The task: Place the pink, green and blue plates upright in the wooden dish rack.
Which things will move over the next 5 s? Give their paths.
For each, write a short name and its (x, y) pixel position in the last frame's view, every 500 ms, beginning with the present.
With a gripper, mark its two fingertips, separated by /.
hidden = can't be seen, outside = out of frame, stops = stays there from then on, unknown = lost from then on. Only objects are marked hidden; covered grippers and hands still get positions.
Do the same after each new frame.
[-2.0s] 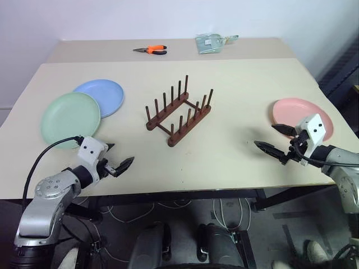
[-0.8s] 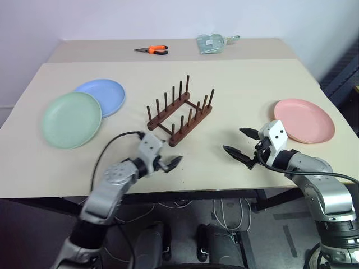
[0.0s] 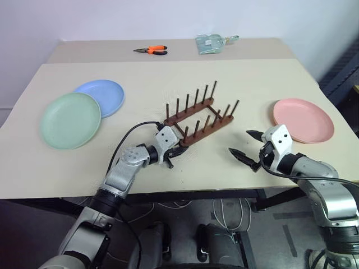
wooden dish rack: (200, 116) (205, 124) (205, 120) (201, 112) (198, 103) (197, 103) (196, 102) (200, 101) (199, 101) (199, 101) (202, 101)
pink plate: (303, 120) (303, 120) (301, 120) (298, 119) (299, 119) (296, 118) (291, 92) (246, 50) (234, 72) (231, 81) (234, 82)
green plate: (71, 120) (71, 120) (71, 121) (69, 123) (67, 124) (66, 125) (65, 125) (69, 122) (68, 122) (68, 122) (73, 120)
blue plate: (97, 99) (97, 99) (97, 100) (95, 102) (94, 102) (92, 103) (91, 103) (95, 100) (94, 100) (94, 100) (98, 98)
left gripper: (178, 134)/(188, 147) (177, 134)/(182, 155) (179, 137)/(184, 149) (177, 133)/(181, 137) (171, 127)/(174, 130) (191, 145)/(194, 150) (187, 145)/(190, 150) (180, 144)/(183, 149) (178, 143)/(181, 148) (134, 117)/(148, 126) (47, 122)/(56, 121)
right gripper: (246, 131)/(228, 149) (247, 134)/(230, 152) (239, 134)/(229, 143) (230, 129)/(227, 132) (241, 119)/(233, 128) (280, 129)/(275, 134) (274, 101)/(269, 104) (251, 34)/(248, 36) (242, 40)/(239, 42) (248, 39)/(234, 47) (182, 105)/(176, 138)

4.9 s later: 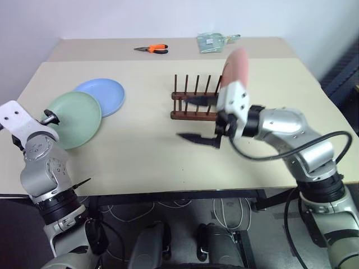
pink plate: (234, 82) (233, 83) (233, 83) (231, 83) (229, 82) (227, 81) (227, 81) (228, 81) (231, 81) (229, 81) (228, 80)
green plate: (72, 120) (76, 120) (117, 80) (170, 70) (189, 53) (199, 31) (202, 58) (203, 75) (205, 79) (204, 78) (203, 78)
blue plate: (98, 99) (97, 97) (96, 98) (94, 99) (91, 99) (89, 100) (89, 100) (90, 99) (93, 98) (103, 81) (126, 49)
left gripper: (45, 118)/(55, 117) (56, 138)/(61, 139) (83, 90)/(87, 92) (132, 72)/(135, 74) (141, 93)/(148, 96) (139, 120)/(150, 126) (151, 130)/(162, 138) (135, 117)/(156, 123) (88, 110)/(105, 109) (83, 95)/(92, 94) (98, 67)/(102, 69)
right gripper: (183, 100)/(177, 134) (176, 124)/(172, 156) (175, 105)/(171, 138) (176, 100)/(176, 110) (185, 67)/(185, 69) (196, 25)/(194, 26) (201, 44)/(198, 46) (209, 28)/(191, 39) (192, 35)/(174, 65) (183, 56)/(168, 91) (171, 75)/(163, 107)

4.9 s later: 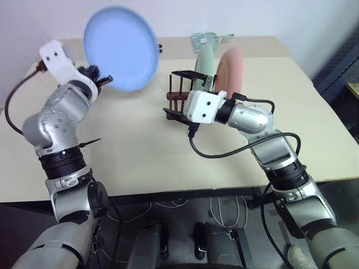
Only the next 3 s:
blue plate: (121, 49) (148, 50) (156, 39) (159, 33) (168, 49) (171, 72) (178, 79)
left gripper: (94, 67)/(97, 68) (116, 68)/(119, 70) (57, 61)/(64, 63) (80, 98)/(94, 104) (131, 129)/(147, 137) (133, 129)/(150, 138) (121, 135)/(138, 144)
right gripper: (172, 72)/(163, 108) (167, 86)/(166, 101) (161, 84)/(162, 88) (160, 52)/(158, 54) (169, 38)/(165, 40) (169, 44)/(162, 46) (232, 83)/(222, 97)

